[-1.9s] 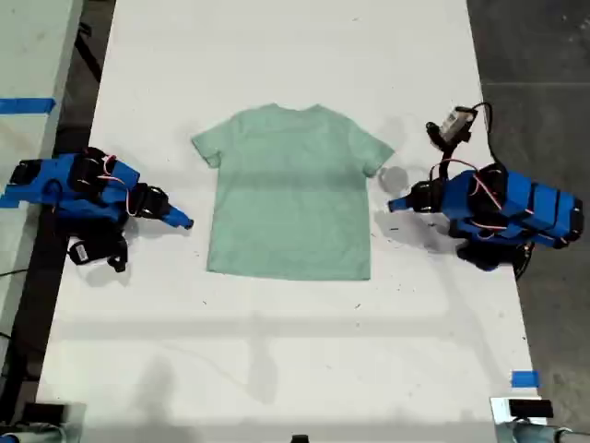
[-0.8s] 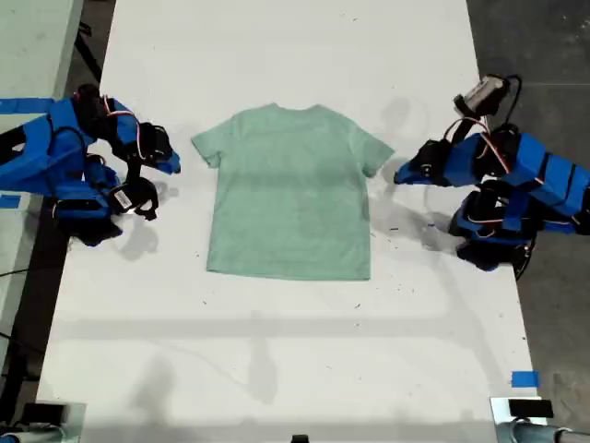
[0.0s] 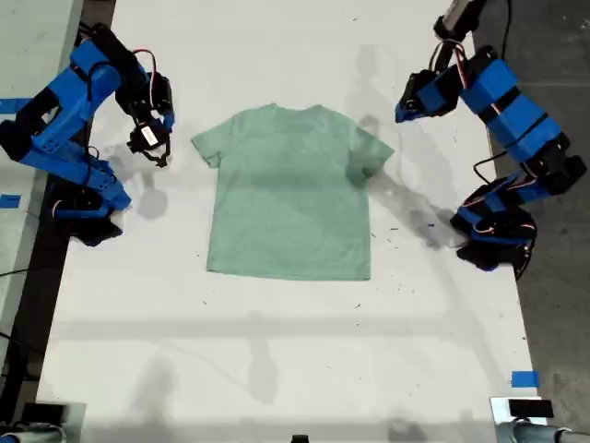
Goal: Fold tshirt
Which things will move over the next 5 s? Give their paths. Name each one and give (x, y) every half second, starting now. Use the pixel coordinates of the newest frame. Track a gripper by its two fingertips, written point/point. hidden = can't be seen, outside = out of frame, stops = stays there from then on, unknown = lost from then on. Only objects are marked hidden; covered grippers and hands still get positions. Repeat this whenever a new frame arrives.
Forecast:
left gripper: (171, 128)/(167, 132) (173, 129)/(168, 133) (173, 131)/(169, 134) (172, 133)/(168, 136) (172, 135)/(167, 138) (174, 135)/(169, 138) (177, 136)/(172, 140) (196, 132)/(178, 135) (226, 122)/(186, 126) (223, 127)/(195, 132) (220, 133)/(203, 137)
right gripper: (396, 115)/(398, 121) (383, 133)/(395, 136) (372, 148)/(391, 149) (377, 149)/(389, 150) (381, 149)/(387, 150) (347, 137)/(351, 139) (303, 143)/(317, 146) (291, 149)/(316, 153) (302, 148)/(334, 152) (313, 149)/(343, 154) (324, 151)/(352, 157)

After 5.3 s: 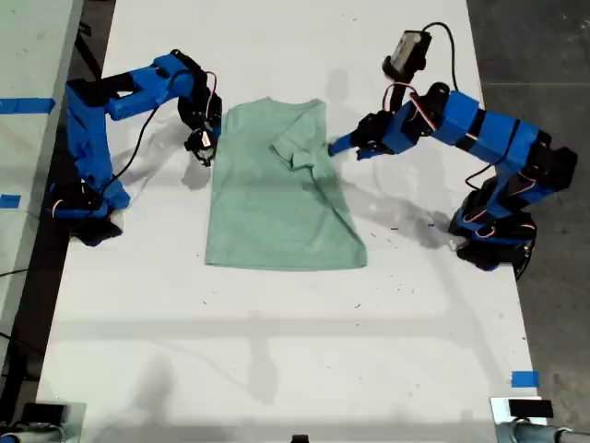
left gripper: (218, 137)/(208, 140) (215, 132)/(210, 135) (250, 116)/(244, 119) (293, 155)/(261, 150) (265, 134)/(224, 127) (258, 180)/(216, 173) (254, 206)/(211, 198) (252, 216)/(208, 208) stops
right gripper: (330, 151)/(358, 158) (329, 153)/(357, 159) (329, 154)/(357, 161) (333, 155)/(360, 162) (341, 159)/(368, 165) (339, 183)/(368, 184) (336, 207)/(365, 205) (335, 227)/(360, 222) (348, 229)/(354, 227) (328, 232)/(333, 231) (309, 236)/(313, 235)

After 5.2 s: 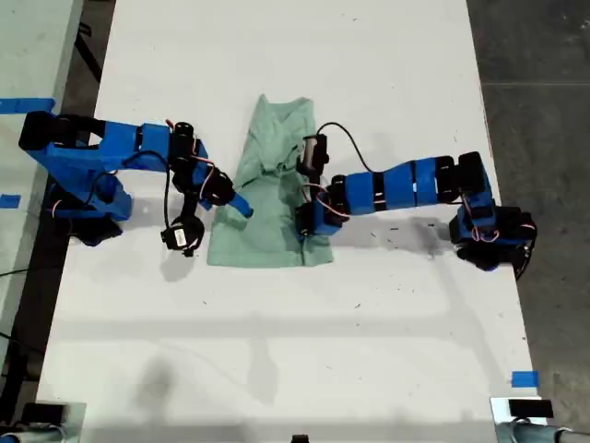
mint green t-shirt: (275, 188) (275, 188) (275, 188) (275, 188) (275, 188) (272, 189) (255, 194) stops
left gripper: (251, 215)/(206, 209) (246, 217)/(203, 211) (242, 219)/(200, 214) (237, 221)/(196, 217) (223, 228)/(200, 227) (222, 228)/(212, 228) (196, 219)/(192, 220) (231, 220)/(227, 221) (266, 228)/(229, 227) (234, 226)/(194, 223) (218, 233)/(175, 227)
right gripper: (301, 237)/(304, 236) (304, 231)/(314, 230) (307, 225)/(324, 223) (311, 219)/(334, 217) (318, 220)/(339, 219) (318, 220)/(338, 220) (320, 221)/(340, 220) (320, 221)/(340, 220) (321, 221)/(341, 220) (311, 228)/(333, 226) (288, 240)/(313, 237)

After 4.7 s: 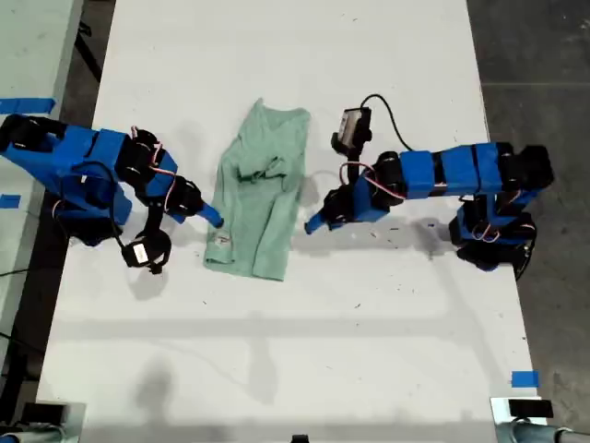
mint green t-shirt: (259, 192) (259, 192) (259, 192) (259, 192) (259, 192) (265, 204) (272, 216) (277, 201) (280, 167) (286, 151) (288, 150)
left gripper: (221, 225)/(181, 221) (216, 238)/(171, 231) (212, 242)/(171, 234) (221, 247)/(187, 240) (234, 252)/(211, 249) (238, 258)/(223, 257) (242, 264)/(234, 265) (246, 222)/(242, 225) (251, 149)/(246, 152) (260, 130)/(250, 132) (263, 141)/(232, 135)
right gripper: (307, 231)/(330, 229) (275, 246)/(302, 243) (270, 251)/(299, 247) (265, 259)/(292, 254) (259, 267)/(281, 262) (275, 272)/(290, 270) (293, 277)/(301, 278) (307, 234)/(311, 237) (317, 160)/(321, 164) (321, 135)/(330, 138) (317, 142)/(346, 143)

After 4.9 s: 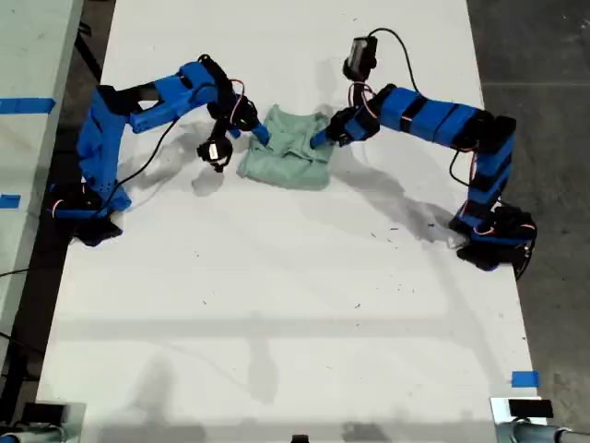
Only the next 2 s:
left gripper: (267, 143)/(237, 138) (248, 132)/(213, 126) (189, 193)/(179, 196) (191, 206)/(185, 210) (192, 213)/(188, 218)
right gripper: (312, 145)/(340, 145) (338, 131)/(371, 137) (384, 196)/(388, 199) (387, 200)/(389, 205) (389, 203)/(390, 209)

